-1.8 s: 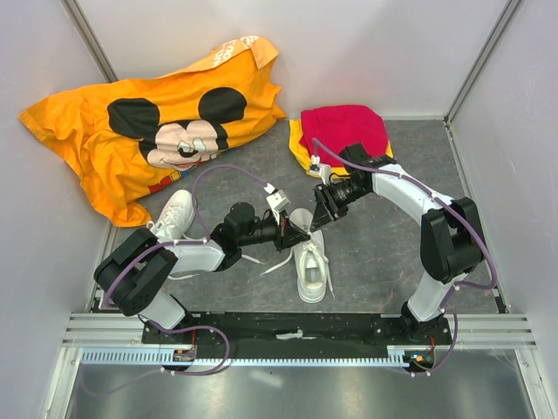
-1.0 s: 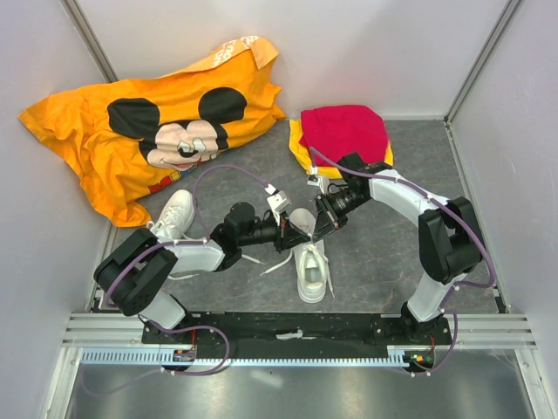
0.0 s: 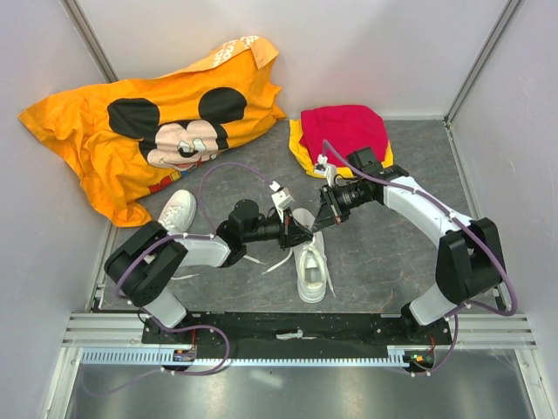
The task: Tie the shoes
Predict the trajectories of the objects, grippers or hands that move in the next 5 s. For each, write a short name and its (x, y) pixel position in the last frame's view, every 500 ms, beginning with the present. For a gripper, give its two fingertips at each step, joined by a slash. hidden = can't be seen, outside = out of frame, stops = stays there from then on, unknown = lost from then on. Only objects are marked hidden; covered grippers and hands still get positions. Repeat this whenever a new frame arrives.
robot's left gripper: (316, 236)/(316, 236) (320, 232)/(320, 232) (321, 230)/(321, 230) (322, 231)/(322, 231) (322, 232)/(322, 232) (321, 233)/(321, 233) (311, 231)/(313, 235) (284, 219)/(290, 229) (291, 219)/(294, 231) (301, 219)/(302, 231) (304, 225)/(304, 225)
robot's right gripper: (312, 230)/(312, 230) (312, 230)/(312, 230) (323, 220)/(325, 219) (326, 227)/(328, 224) (320, 228)/(322, 226) (319, 228)/(319, 228) (319, 227)/(319, 227) (319, 225)/(319, 225) (316, 224)/(316, 224) stops

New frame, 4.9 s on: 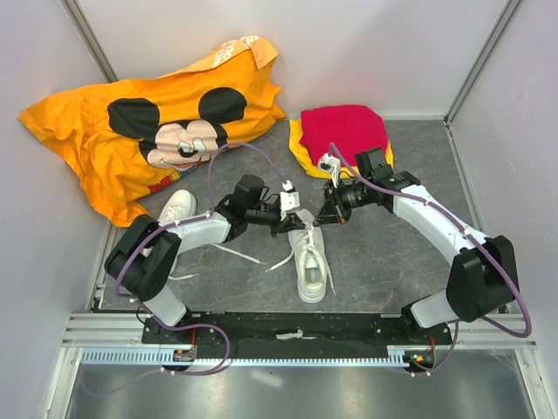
robot's left gripper: (305, 226)/(305, 227) (290, 220)/(290, 220) (272, 232)/(272, 232) (261, 233)/(261, 233) (253, 238)/(253, 238) (257, 243)/(257, 243) (262, 244)/(262, 244) (263, 243)/(263, 243) (261, 239)/(261, 239) (258, 229)/(258, 229) (258, 229)/(258, 229)
robot's right gripper: (314, 223)/(314, 223) (321, 222)/(321, 222) (333, 232)/(333, 232) (342, 231)/(342, 231) (352, 229)/(352, 229) (336, 238)/(345, 224) (325, 243)/(327, 226) (321, 246)/(321, 235) (323, 238)/(323, 238) (334, 229)/(334, 229) (341, 232)/(341, 232)

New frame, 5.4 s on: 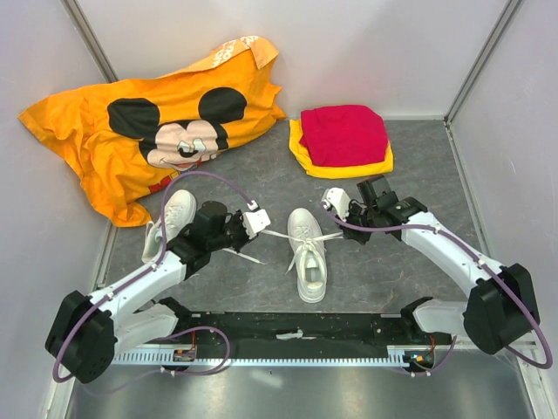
robot's left gripper: (259, 229)/(259, 229) (260, 226)/(260, 226) (259, 226)/(259, 226) (260, 227)/(260, 227) (260, 228)/(260, 228) (260, 224)/(260, 224) (260, 223)/(260, 223) (261, 223)/(261, 223) (271, 234)/(271, 234) (284, 228)/(284, 228) (290, 227)/(290, 227)
robot's right gripper: (345, 236)/(345, 236) (348, 238)/(348, 238) (350, 241)/(350, 241) (350, 238)/(350, 238) (352, 237)/(352, 237) (352, 239)/(352, 239) (353, 239)/(353, 239) (353, 240)/(353, 240) (344, 235)/(344, 235) (329, 249)/(329, 249) (325, 250)/(325, 250)

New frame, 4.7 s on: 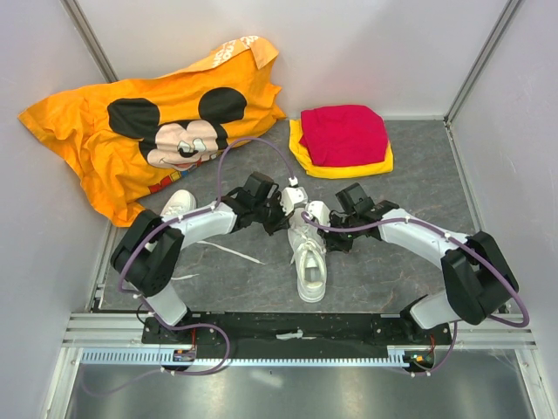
robot's left gripper: (289, 226)/(289, 226) (292, 226)/(292, 226) (273, 220)/(273, 220) (258, 230)/(258, 230) (263, 230)/(263, 230) (258, 226)/(263, 236) (272, 213)/(275, 224) (297, 236)/(298, 243) (275, 241)/(279, 253) (235, 204)/(251, 223) (219, 208)/(242, 217)
robot's right gripper: (327, 249)/(327, 249) (325, 252)/(325, 252) (342, 240)/(342, 240) (353, 239)/(353, 239) (346, 241)/(346, 241) (342, 242)/(351, 228) (335, 227)/(347, 206) (330, 231)/(344, 214) (338, 233)/(355, 217) (370, 205)/(394, 196) (367, 224)/(391, 217)

